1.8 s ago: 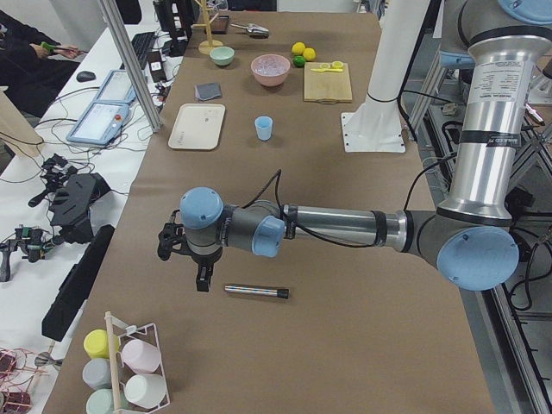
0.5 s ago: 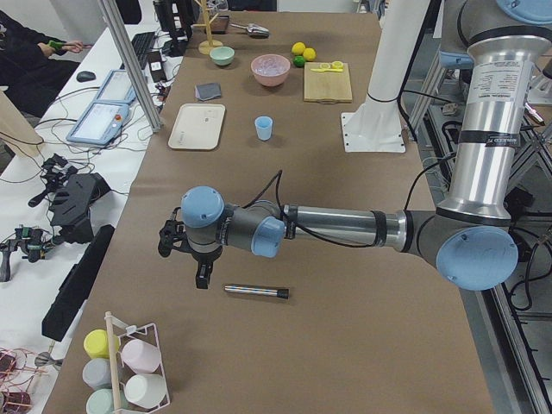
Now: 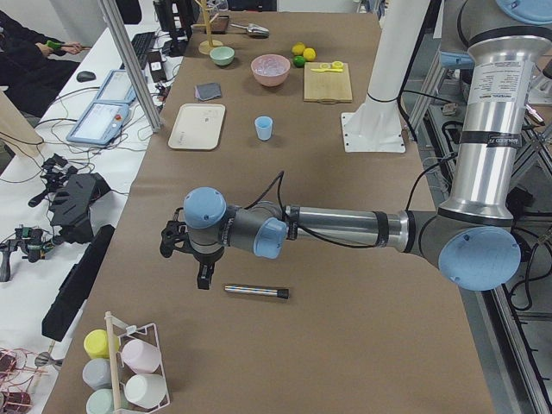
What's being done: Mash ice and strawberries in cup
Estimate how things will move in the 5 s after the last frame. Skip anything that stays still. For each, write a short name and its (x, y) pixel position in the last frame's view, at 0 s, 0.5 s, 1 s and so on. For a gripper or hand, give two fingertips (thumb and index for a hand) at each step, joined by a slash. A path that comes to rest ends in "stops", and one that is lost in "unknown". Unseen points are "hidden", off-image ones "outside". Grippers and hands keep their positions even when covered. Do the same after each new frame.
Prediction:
green-handled reacher tool: (68, 47) (67, 47) (67, 47) (66, 48) (66, 48) (65, 49) (64, 53) (63, 55) stops
hand on the left: (47, 46)/(53, 51) (45, 47)/(50, 52) (44, 47)/(49, 52) (44, 48)/(49, 53) (44, 48)/(49, 53) (44, 48)/(49, 54) (43, 51)/(47, 57) (42, 52)/(46, 58) (41, 52)/(45, 59) (41, 55)/(45, 61) (41, 57)/(45, 64)
hand on the right: (74, 46)/(82, 48) (72, 45)/(79, 48) (72, 46)/(78, 49) (72, 46)/(78, 50) (58, 45)/(65, 47) (41, 43)/(47, 43) (42, 47)/(47, 47) (44, 49)/(49, 50) (45, 51)/(51, 53) (46, 52)/(52, 55) (47, 53)/(54, 56)
robot's left gripper: (207, 283)/(214, 253) (207, 283)/(214, 253) (210, 284)/(217, 253) (213, 285)/(219, 254) (213, 284)/(220, 254) (214, 284)/(220, 253) (219, 283)/(225, 252) (221, 281)/(228, 250) (221, 277)/(227, 247) stops
robot's right gripper: (260, 11)/(258, 3) (262, 23)/(257, 16) (262, 39)/(259, 31) (263, 56)/(265, 46) (264, 63)/(269, 53) (266, 68)/(274, 59) (270, 69)/(279, 61) (274, 69)/(283, 62) (272, 74)/(281, 67) (270, 75)/(279, 69) (270, 76)/(278, 70)

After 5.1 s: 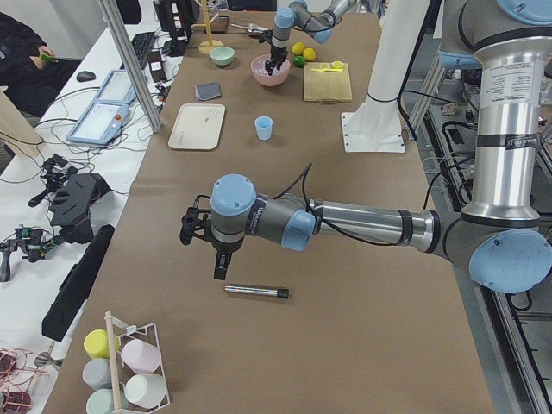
clear ice cube: (275, 71) (275, 71) (275, 71) (275, 71) (275, 71) (271, 74) (267, 77) (263, 81) (261, 92) (258, 103) (255, 113)
robot's right gripper: (271, 76)/(278, 70) (271, 77)/(279, 72) (272, 78)/(279, 73) (273, 78)/(279, 74) (274, 77)/(278, 75) (270, 70)/(273, 67) (266, 75)/(269, 72) (261, 83)/(264, 80) (254, 95)/(257, 92) (249, 108)/(252, 105) (252, 116)/(255, 113)

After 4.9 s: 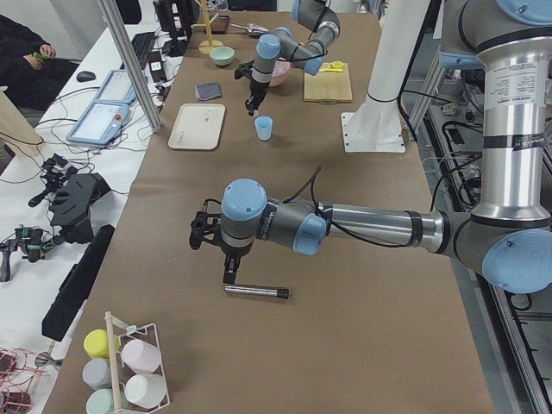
robot's right gripper: (251, 116)/(254, 112) (255, 119)/(258, 116) (256, 119)/(261, 114) (258, 109)/(267, 100) (263, 90)/(268, 80) (270, 74)/(271, 63) (275, 70)/(274, 58) (279, 72)/(278, 60) (281, 73)/(280, 65) stops

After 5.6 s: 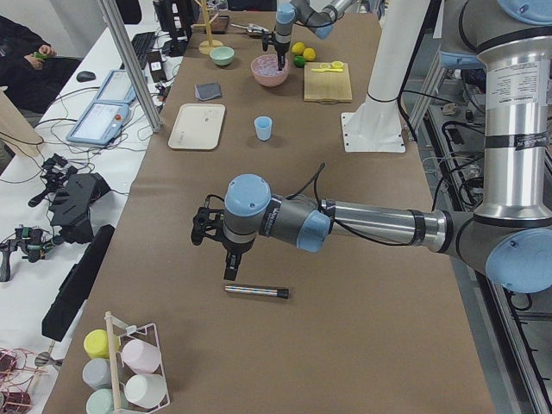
clear ice cube: (280, 70) (275, 75) (270, 80) (264, 96) (260, 114) (260, 119) hidden hidden hidden hidden hidden
robot's right gripper: (280, 70)/(279, 66) (274, 65)/(274, 61) (270, 76)/(270, 73) (264, 101)/(265, 97) (260, 115)/(262, 112) (261, 119)/(263, 115) (264, 106)/(267, 95) (265, 84)/(267, 73) (271, 73)/(272, 63) stops

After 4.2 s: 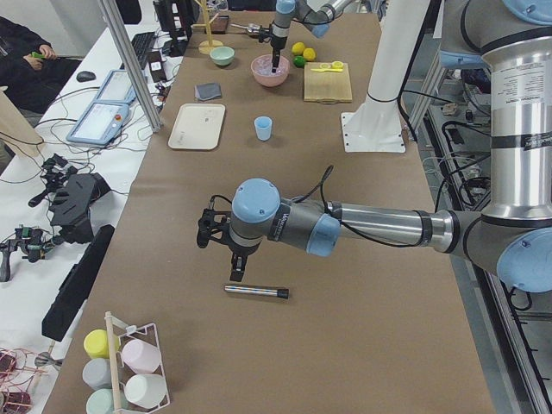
clear ice cube: (273, 73) (273, 73) (273, 73) (273, 73) (273, 73) (268, 70) (265, 77) (264, 95) (264, 107) (263, 119) hidden
green-handled reacher tool: (59, 57) (59, 57) (59, 57) (60, 56) (61, 53) (68, 45) (73, 41) (73, 44) (72, 48) stops
hand on the right: (48, 54)/(55, 57) (51, 53)/(58, 54) (53, 52)/(62, 52) (56, 51)/(65, 51) (58, 51)/(68, 52) (59, 47)/(68, 49) (60, 45)/(67, 48) (60, 48)/(69, 51) stops
robot's right gripper: (274, 73)/(273, 63) (275, 72)/(275, 65) (274, 74)/(274, 67) (273, 75)/(273, 70) (273, 74)/(273, 72) (268, 67)/(268, 65) (265, 74)/(266, 72) (265, 97)/(266, 94) (265, 115)/(266, 112) (264, 118)/(266, 115) (259, 120)/(264, 112)

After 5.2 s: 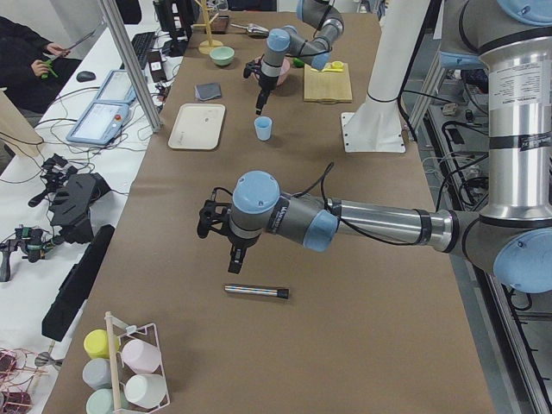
red strawberry: hidden hidden (266, 227) (266, 227) (266, 227) (266, 227) (266, 227) (266, 227) (266, 224) (266, 214) (259, 182)
green-handled reacher tool: (69, 49) (58, 39) (48, 28) (38, 33) (28, 42) (19, 51) stops
hand on the right: (60, 50)/(69, 53) (53, 41)/(60, 42) (45, 33)/(52, 31) outside outside outside outside outside outside outside outside
robot's left gripper: (234, 266)/(241, 236) (242, 245)/(251, 219) (252, 232)/(260, 209) (255, 231)/(261, 210) (256, 232)/(261, 214) (258, 237)/(263, 222) (259, 234)/(264, 220) (263, 234)/(266, 223) (265, 230)/(267, 223) (266, 219)/(269, 212) (260, 187)/(262, 180)
robot's right gripper: (258, 115)/(264, 105) (256, 85)/(259, 76) (256, 57)/(256, 49) (261, 33)/(259, 26) (266, 14)/(262, 7) (269, 4)/outside outside stops

